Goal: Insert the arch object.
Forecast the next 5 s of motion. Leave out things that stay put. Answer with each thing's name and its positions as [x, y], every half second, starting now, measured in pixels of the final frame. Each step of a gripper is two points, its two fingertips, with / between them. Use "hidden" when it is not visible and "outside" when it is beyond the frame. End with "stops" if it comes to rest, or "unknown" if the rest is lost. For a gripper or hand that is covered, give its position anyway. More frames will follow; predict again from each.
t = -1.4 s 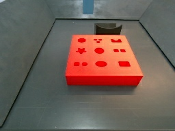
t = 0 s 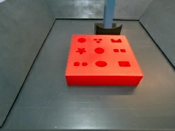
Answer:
blue arch peg: [109, 13] [115, 16] [118, 19] [120, 19] [119, 21] [119, 23] [119, 25] [119, 26] [119, 27] [118, 28] [118, 30]
robot gripper: [116, 5]/[105, 5] [120, 12]/[112, 11] [124, 16]/[116, 15] [124, 18]/[118, 16] [123, 21]/[119, 17] [121, 23]/[119, 19] [120, 25]/[119, 20] [120, 26]/[119, 21] [120, 27]/[119, 22] [120, 29]/[119, 24] [119, 31]/[118, 26]

